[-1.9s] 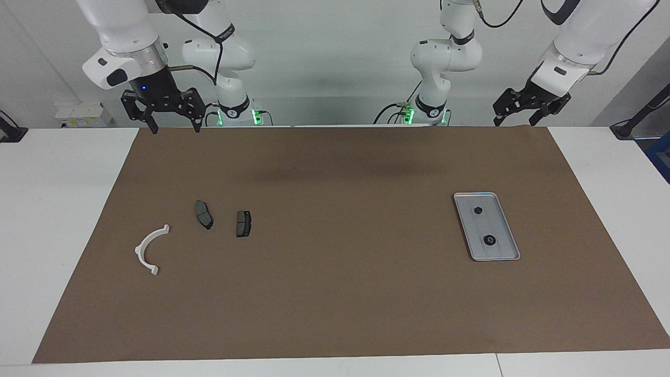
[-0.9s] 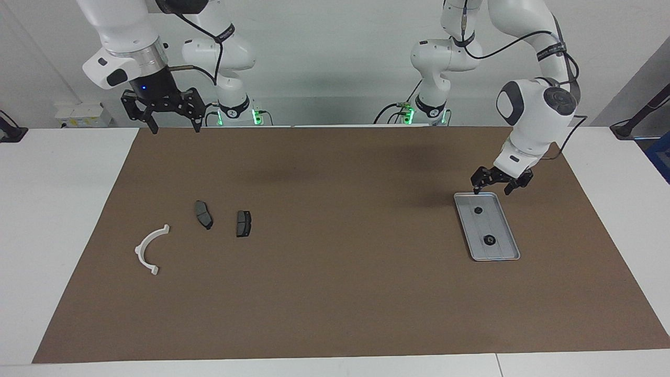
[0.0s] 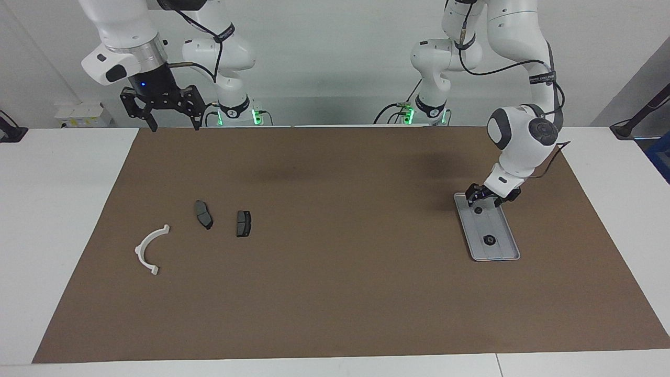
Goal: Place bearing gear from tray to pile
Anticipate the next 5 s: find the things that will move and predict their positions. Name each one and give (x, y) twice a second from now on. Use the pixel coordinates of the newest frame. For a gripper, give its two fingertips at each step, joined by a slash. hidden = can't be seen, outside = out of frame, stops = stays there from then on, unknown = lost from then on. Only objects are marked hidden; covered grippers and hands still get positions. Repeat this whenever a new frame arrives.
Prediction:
small black bearing gear: (477, 209) (477, 209) (477, 209) (480, 209) (443, 205) (393, 205) (358, 215) (363, 222) stops
robot's left gripper: (471, 206)/(496, 206) (470, 209)/(494, 209) (470, 213)/(489, 213) (476, 212)/(483, 212) (493, 200)/(501, 199) (373, 204)/(380, 202) (357, 219)/(364, 218) (361, 225)/(368, 224) (361, 227)/(368, 226) (391, 232)/(418, 227) (481, 229)/(509, 228)
robot's right gripper: (156, 129)/(196, 128) (157, 125)/(196, 124) (176, 154)/(211, 154) (205, 197)/(237, 197) (211, 207)/(242, 207) (210, 207)/(242, 207) (210, 207)/(241, 207) (209, 207)/(241, 207) (209, 207)/(241, 207) (209, 207)/(241, 207) (255, 196)/(286, 197)

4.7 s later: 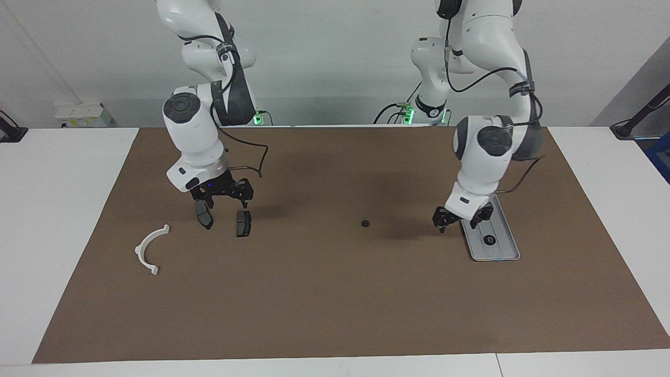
small black bearing gear: (365, 223) (365, 223) (365, 223) (365, 223) (365, 223) (365, 223) (365, 223) (365, 223) (312, 230) (237, 239) (194, 256)
larger black bearing gear: (489, 240) (489, 240) (489, 240) (489, 240) (489, 240) (489, 240) (489, 240) (501, 222) (493, 213) (430, 205) (368, 205)
robot's left gripper: (441, 231)/(470, 227) (485, 228)/(513, 226) (483, 230)/(510, 230) (479, 238)/(504, 238) (478, 239)/(503, 239) (477, 240)/(500, 240) (484, 242)/(494, 242) (498, 225)/(509, 226) (501, 209)/(513, 209) (426, 211)/(437, 210) (353, 202)/(364, 201)
robot's right gripper: (214, 206)/(245, 206) (287, 185)/(316, 188) (336, 187)/(363, 193) (348, 208)/(374, 217) (347, 213)/(373, 222) (352, 220)/(378, 230) (355, 223)/(374, 230) (360, 226)/(367, 228) (343, 224)/(350, 227) (220, 238)/(229, 239) (178, 259)/(187, 258)

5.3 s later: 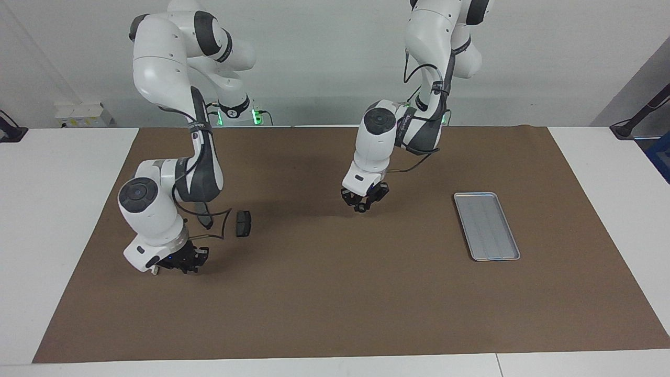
larger black bearing gear: (360, 207) (350, 208) stops
robot's left gripper: (356, 211)/(366, 209) (346, 212)/(355, 210) (342, 213)/(351, 212) (343, 216)/(353, 215) (342, 218)/(363, 215) (436, 198)/(469, 193) (544, 151)/(577, 144) (530, 138)/(562, 133) (529, 131)/(562, 126) (522, 136)/(555, 131) (525, 136)/(558, 131)
robot's right gripper: (187, 272)/(195, 271) (192, 276)/(200, 275) (178, 269)/(209, 266) (188, 227)/(225, 222) (218, 197)/(254, 195) (248, 185)/(284, 188) (303, 179)/(334, 187) (333, 195)/(360, 204) (340, 211)/(366, 220) stops

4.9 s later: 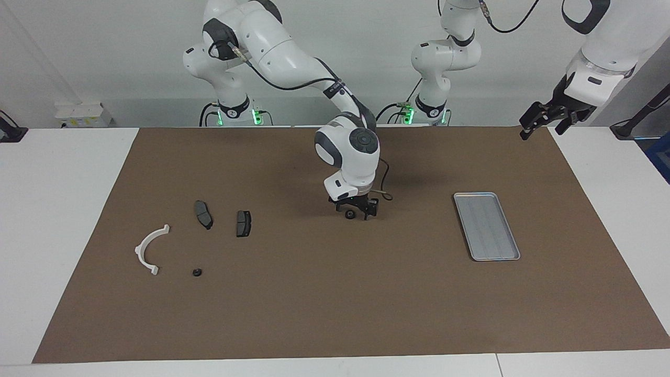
larger black bearing gear: (350, 214) (350, 214) (353, 215) (338, 218) (281, 235) (230, 259) (229, 271) stops
robot's right gripper: (339, 210)/(365, 219) (343, 212)/(362, 218) (350, 215)/(359, 217) (342, 214)/(351, 217) (267, 233)/(280, 234) (221, 261)/(234, 260) (224, 273)/(236, 272) (222, 274)/(238, 273) (210, 272)/(242, 269) (202, 270)/(235, 268) (188, 248)/(222, 248)

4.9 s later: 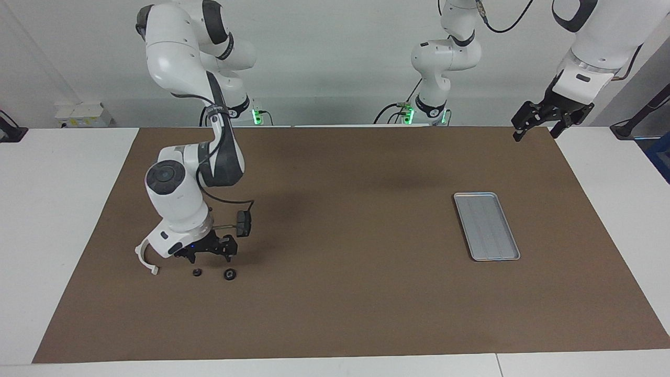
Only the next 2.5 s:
robot's right gripper: (194, 260)/(227, 259) (178, 194)/(214, 194) (172, 117)/(210, 117) (174, 117)/(211, 117) (169, 120)/(207, 120) (166, 122)/(205, 122)

